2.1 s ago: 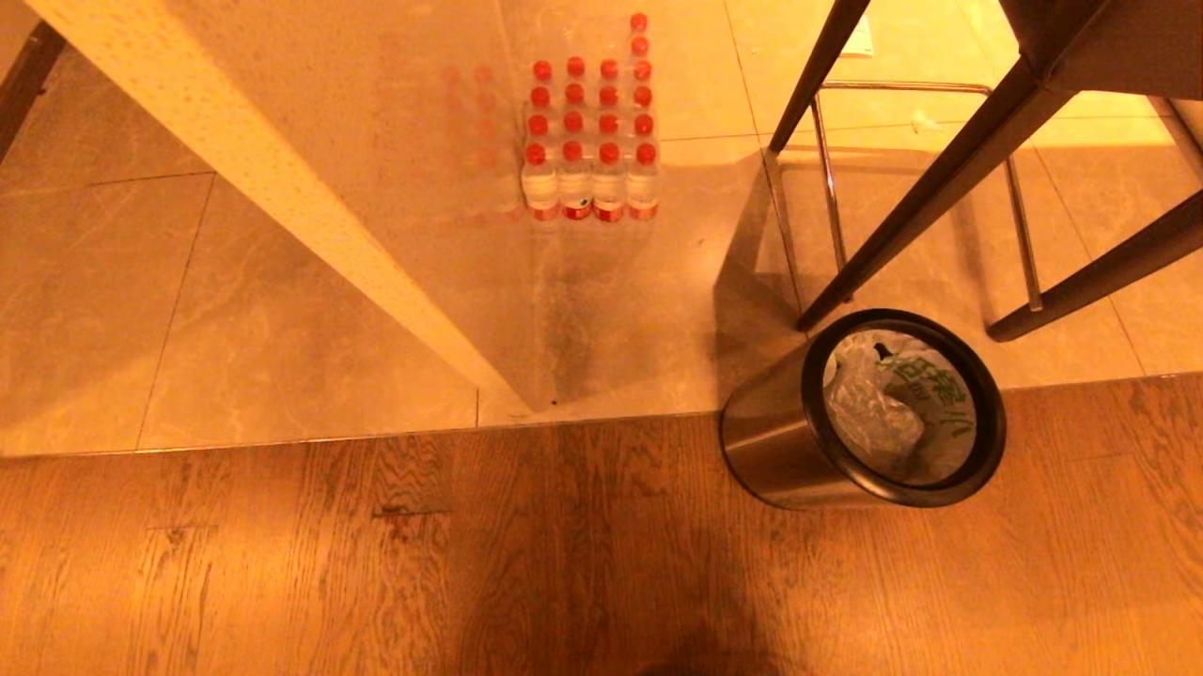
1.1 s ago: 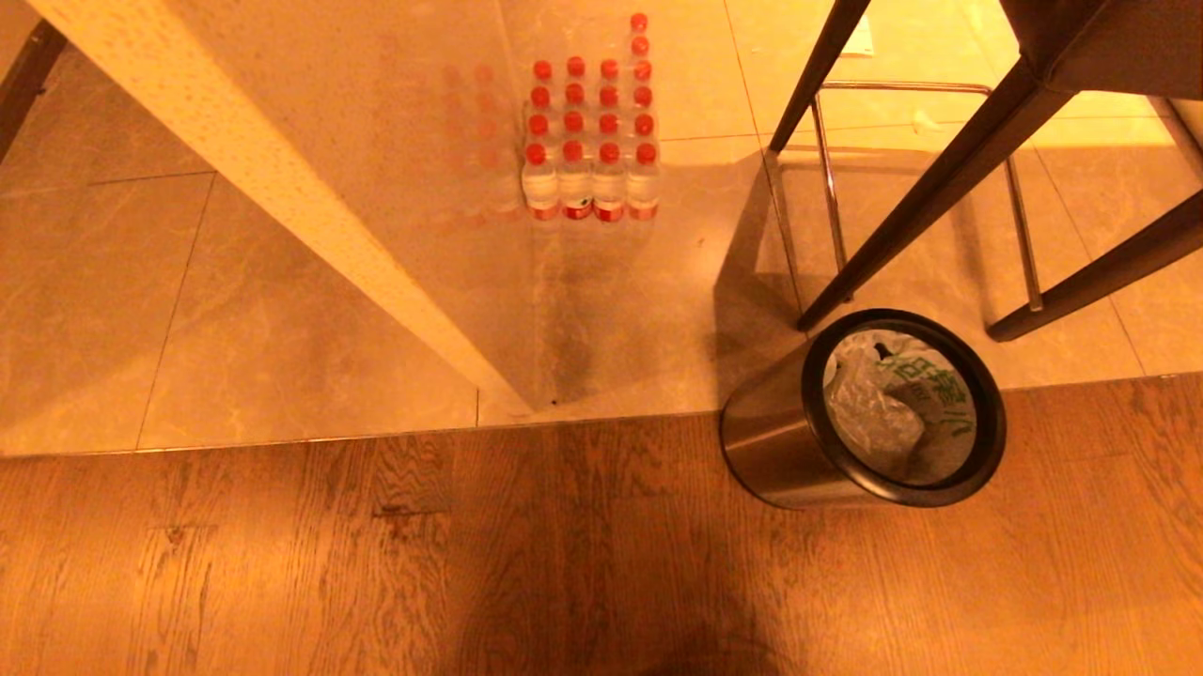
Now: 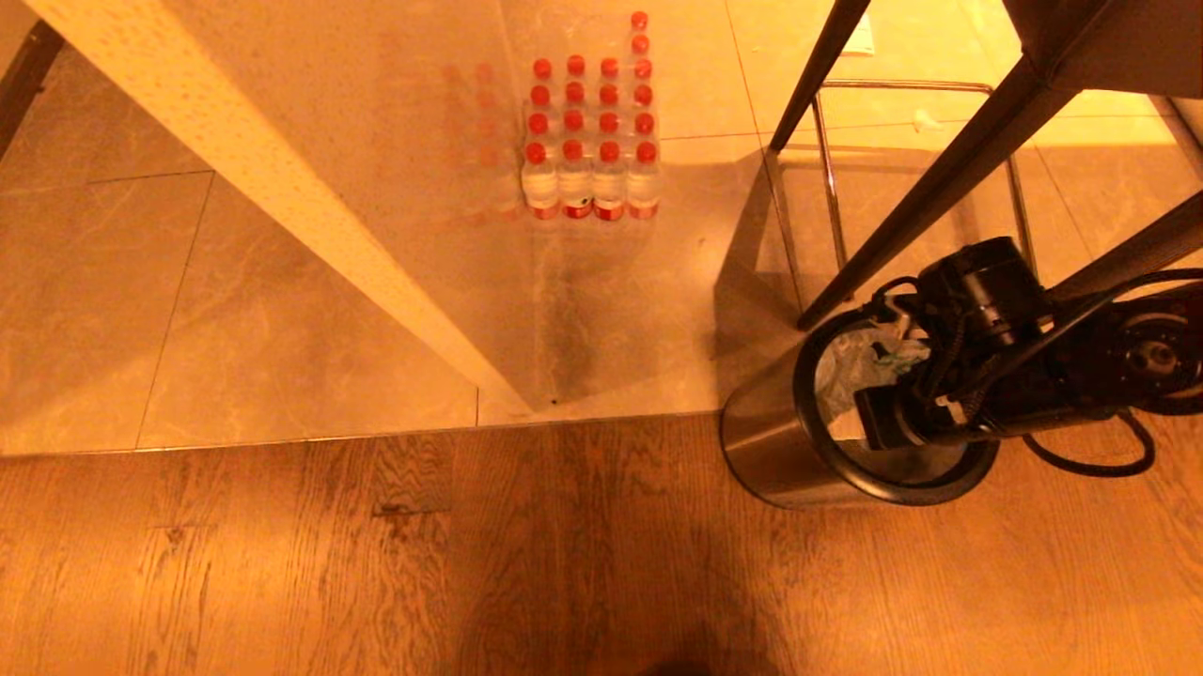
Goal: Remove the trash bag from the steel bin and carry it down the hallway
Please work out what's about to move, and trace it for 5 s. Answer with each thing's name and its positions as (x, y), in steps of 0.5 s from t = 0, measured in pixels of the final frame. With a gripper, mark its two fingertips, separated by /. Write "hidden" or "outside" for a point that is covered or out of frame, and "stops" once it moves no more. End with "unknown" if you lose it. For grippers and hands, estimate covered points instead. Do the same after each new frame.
steel bin outer shell with black rim: (859, 407) (854, 425) (865, 430) (863, 430) (863, 430) (864, 430) (873, 425) (896, 401) (953, 361) (1024, 327) (1068, 417)
white trash bag with green print: (887, 406) (879, 425) (895, 428) (893, 428) (893, 428) (894, 428) (898, 425) (883, 404) (864, 400) (848, 400) (847, 397)
robot's right gripper: (832, 437)/(884, 428) (804, 407)/(873, 396) (824, 386)/(905, 382) (831, 453)/(917, 445) (773, 458)/(853, 448) (776, 437)/(832, 428) (798, 424)/(814, 421) (839, 399)/(856, 394) (908, 355)/(926, 347) (1061, 289)/(1080, 283) outside

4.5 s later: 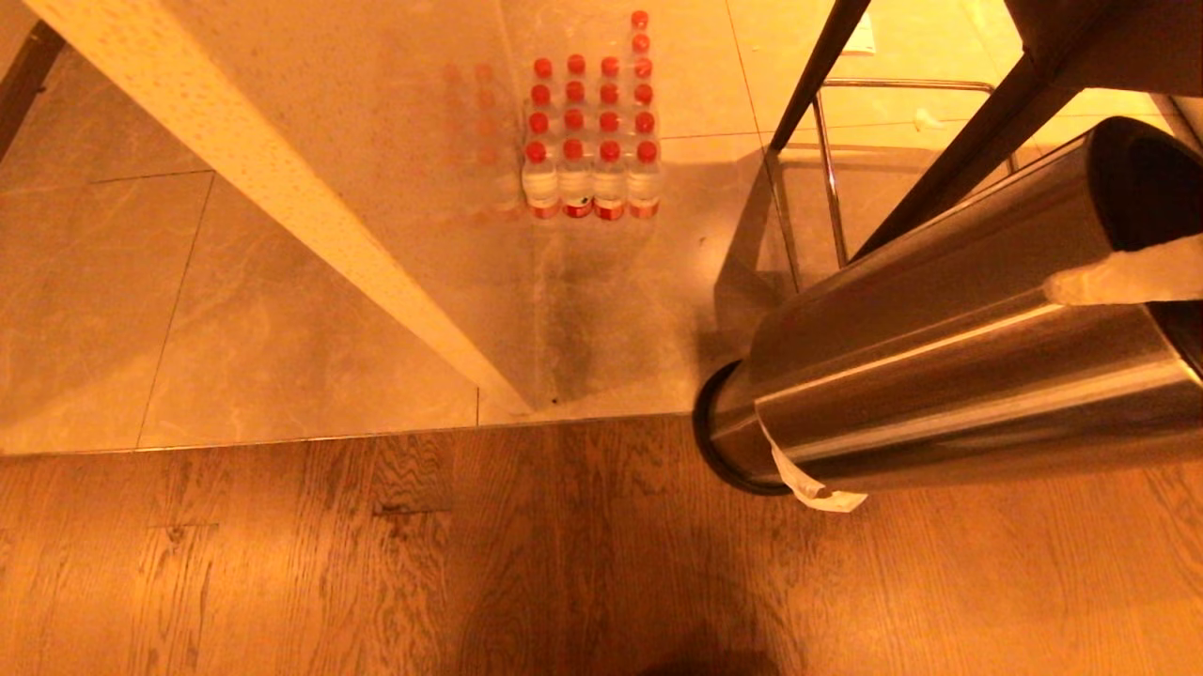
steel bin outer shell with black rim: (1021, 321) (1065, 411) (1109, 502) (1141, 578) (1115, 568) (1103, 556) (1069, 498) (1061, 475) (1062, 464) (1055, 483) (1048, 506)
robot's right gripper: (1049, 290)/(1067, 284) (1201, 291)/outside outside outside outside (1163, 463)/(1194, 478) (1060, 423)/(1083, 435) (1023, 403)/(1052, 419) (1044, 391)/(1066, 400) (1072, 401)/(1097, 408) (1085, 401)/(1088, 401)

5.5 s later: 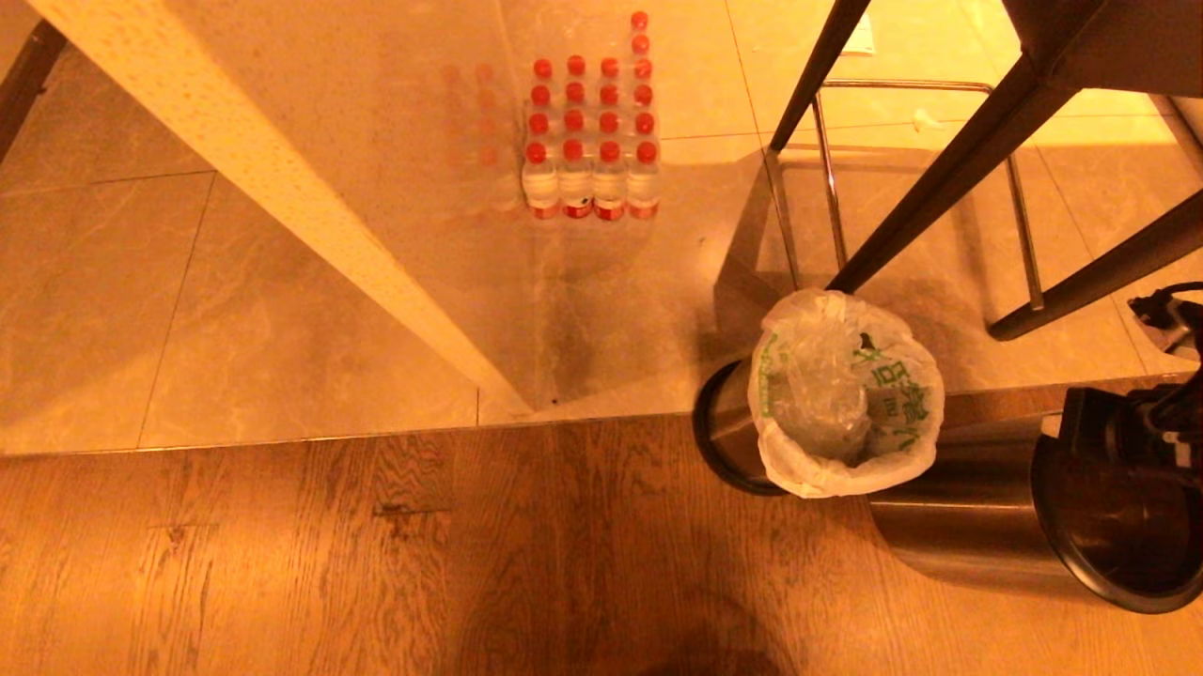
robot's right gripper: (1050, 432)/(1053, 432) (1042, 546)/(1044, 546) (987, 586)/(1010, 577) (918, 590)/(975, 549) (849, 464)/(924, 438) (828, 384)/(908, 369) (844, 346)/(928, 343) (795, 380)/(872, 370) (776, 393)/(852, 383) (805, 376)/(889, 363) (851, 376)/(942, 367)

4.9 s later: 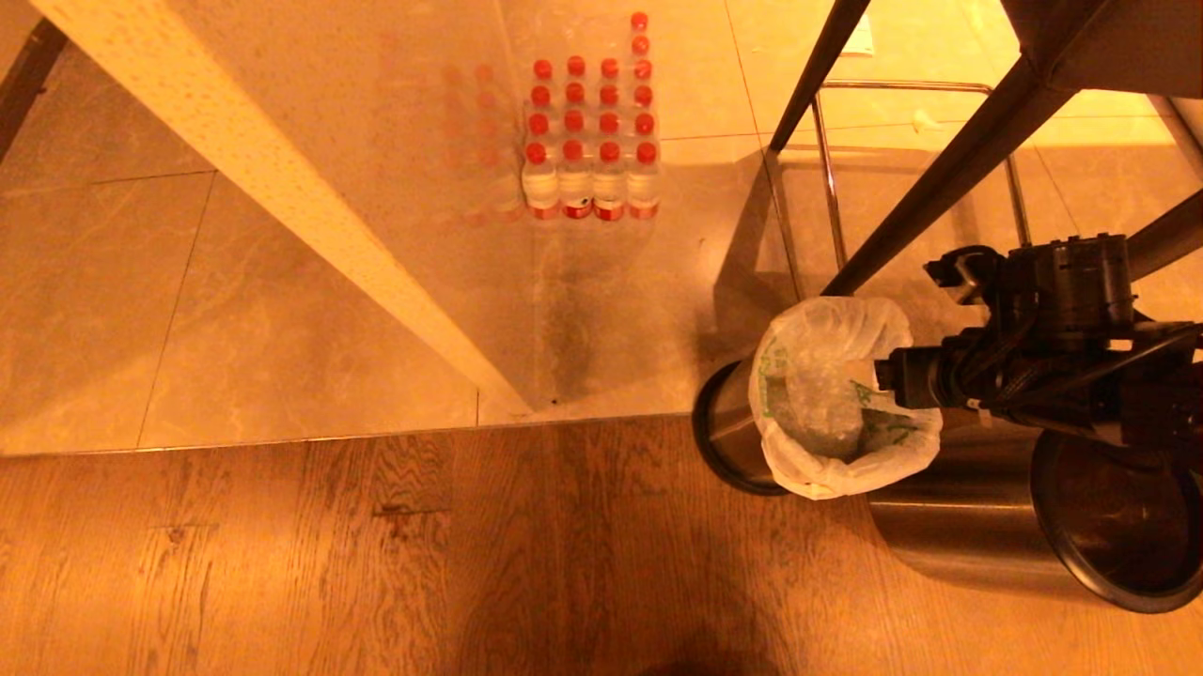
robot's right gripper: (848, 374)/(939, 364) (843, 387)/(931, 391) (829, 393)/(914, 395) (813, 387)/(893, 388) (823, 393)/(862, 393) (851, 390)/(853, 390) (861, 392)/(863, 392) (851, 380)/(853, 380) (838, 386)/(840, 386) (912, 377)/(914, 377) (913, 380)/(915, 380)

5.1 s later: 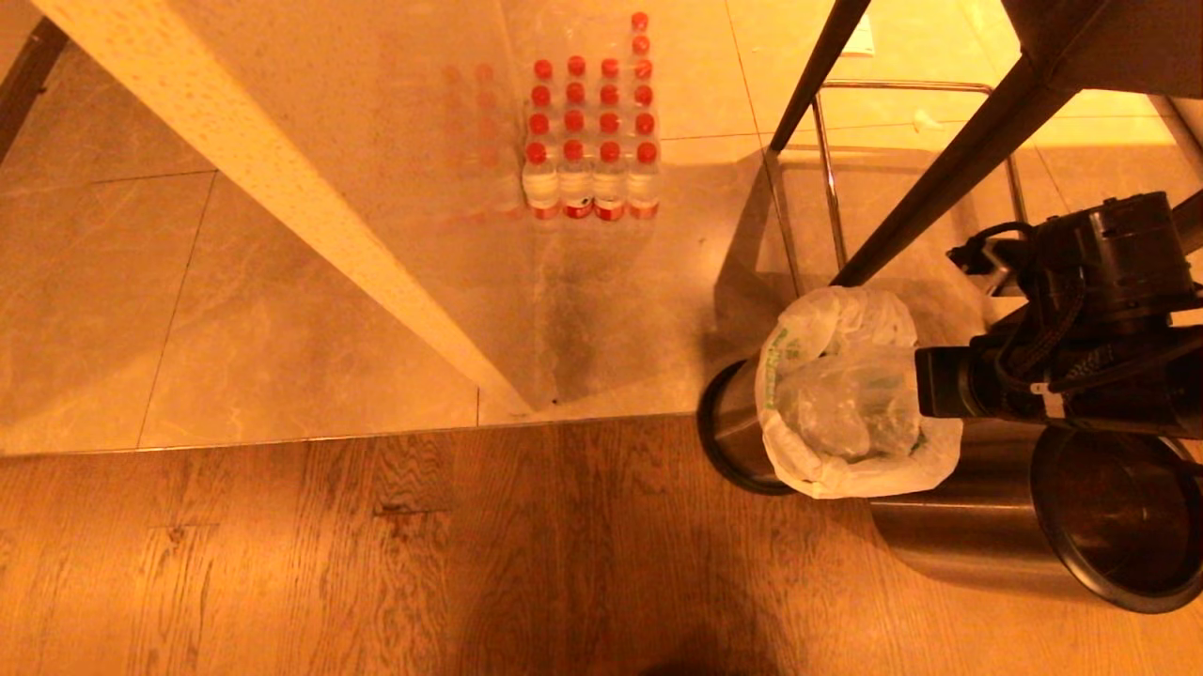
robot's right gripper: (912, 383)/(914, 383) (921, 379)/(923, 379) (906, 384)/(940, 380) (910, 332)/(968, 330) (914, 308)/(916, 308) (869, 383)/(871, 383) (822, 391)/(824, 391) (798, 386)/(800, 385) (798, 393)/(800, 393) (800, 391)/(802, 390) (835, 381)/(837, 380)

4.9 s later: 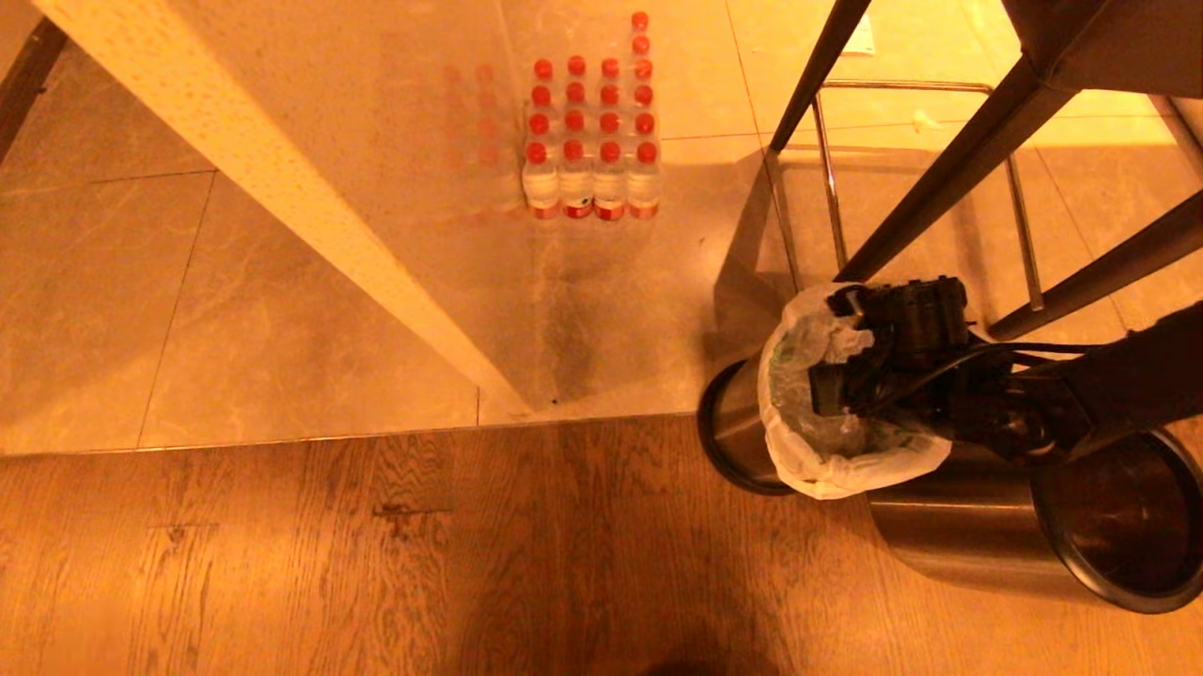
robot's right gripper: (829, 380)/(831, 380) (890, 393)/(893, 393) (960, 362)/(972, 363) (918, 330)/(972, 360) (921, 305)/(971, 362) (892, 284)/(933, 350) (873, 270)/(911, 333) (857, 280)/(893, 332) (871, 306)/(872, 307) (888, 294)/(889, 296) (908, 302)/(910, 303)

